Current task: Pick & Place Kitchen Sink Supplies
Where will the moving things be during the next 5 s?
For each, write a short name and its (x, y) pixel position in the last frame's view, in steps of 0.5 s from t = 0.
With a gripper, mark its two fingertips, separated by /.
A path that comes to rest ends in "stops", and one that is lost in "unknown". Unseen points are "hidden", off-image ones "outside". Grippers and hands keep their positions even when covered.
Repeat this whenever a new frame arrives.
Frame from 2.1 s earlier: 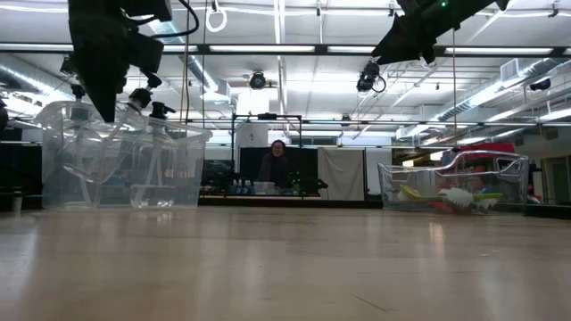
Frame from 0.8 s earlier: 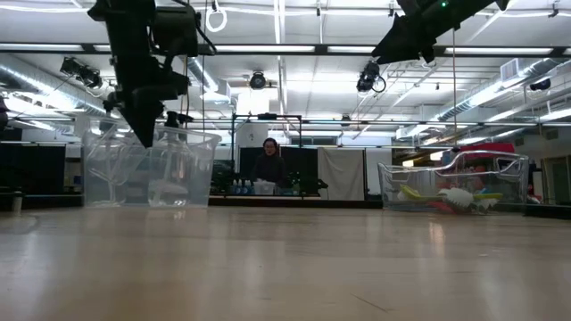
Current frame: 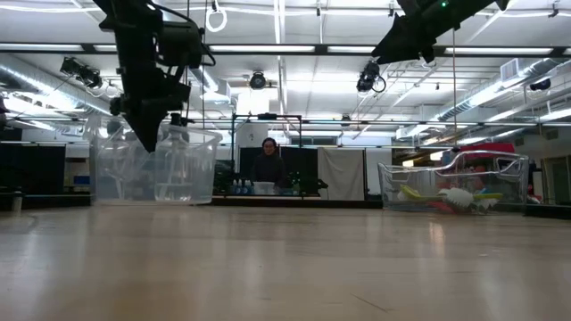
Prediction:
robot's left gripper: (150, 151)/(150, 151) (173, 146)/(173, 146) (198, 78)/(199, 77) (171, 61)/(175, 60) (151, 67)/(168, 65) (156, 69)/(169, 66) (159, 71)/(173, 68) (166, 68)/(180, 65) stops
robot's right gripper: (372, 56)/(377, 63) (371, 55)/(376, 62) (369, 51)/(373, 60) (343, 52)/(348, 64) (325, 48)/(327, 62) (334, 62)/(340, 73) (346, 60)/(352, 70) (378, 62)/(379, 66) (371, 51)/(371, 51) (362, 47)/(362, 47) (413, 80)/(413, 80)

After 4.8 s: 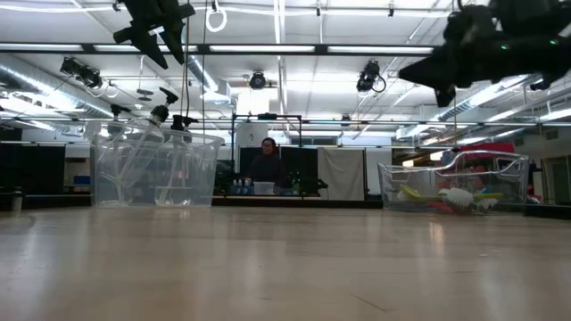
robot's left gripper: (167, 69)/(182, 64) (167, 69)/(182, 64) (167, 69)/(182, 64) (167, 69)/(182, 64) (167, 69)/(182, 64) (168, 68)/(183, 64) (177, 63)/(192, 58) (165, 53)/(181, 50) (149, 49)/(164, 45) (143, 68)/(149, 66) (164, 87)/(165, 87)
robot's right gripper: (396, 75)/(396, 75) (431, 90)/(431, 90) (449, 84)/(448, 85) (452, 80)/(451, 80) stops

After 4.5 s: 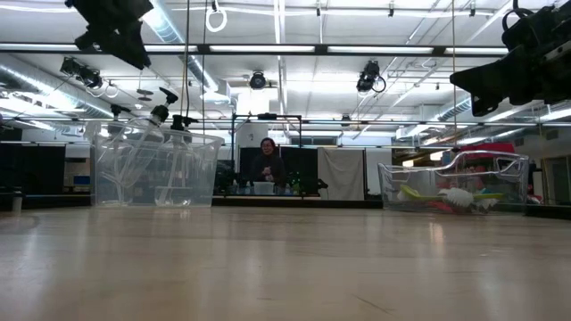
clear soap dispenser with raised black pump: (140, 142) (140, 142) (140, 142) (140, 142) (140, 142) (139, 142) (139, 131) (140, 117) (141, 122) (142, 135) (142, 141)
robot's left gripper: (143, 68)/(149, 66) (164, 87)/(165, 87) (157, 97)/(170, 93) (156, 111)/(173, 108) (148, 120)/(167, 120) (153, 120)/(162, 120) (159, 108)/(168, 107) (161, 97)/(171, 95) (153, 93)/(163, 91) (150, 112)/(162, 110) (151, 109)/(173, 101)

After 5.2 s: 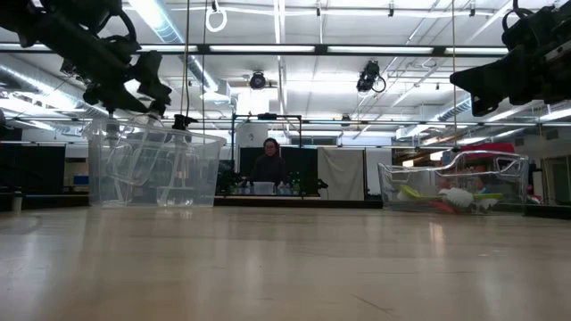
clear soap dispenser with raised black pump: (142, 141) (142, 141) (142, 141) (142, 141) (142, 138) (144, 131) (144, 127) (146, 134) stops
robot's left gripper: (149, 110)/(171, 102) (148, 109)/(163, 104) (146, 110)/(167, 104) (150, 112)/(170, 107) (157, 108)/(167, 106) (155, 98)/(165, 95) (153, 86)/(163, 83) (150, 98)/(160, 93) (152, 99)/(167, 95) (148, 86)/(170, 79) (149, 55)/(167, 48)

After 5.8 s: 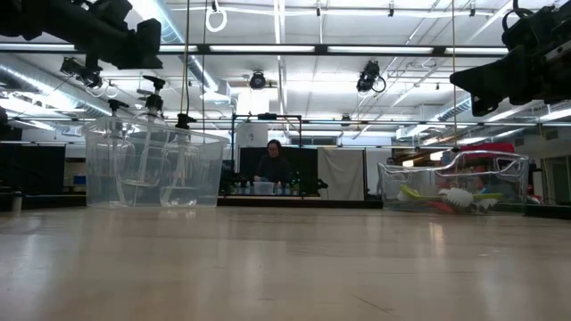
clear soap dispenser with raised black pump: (146, 136) (148, 143) (149, 150) stops
robot's left gripper: (163, 64)/(163, 64) (163, 79)/(163, 79) (158, 92)/(158, 92) (151, 110)/(151, 110) (161, 84)/(162, 84) (159, 62)/(159, 62) (146, 75)/(146, 75) (153, 79)/(153, 79) stops

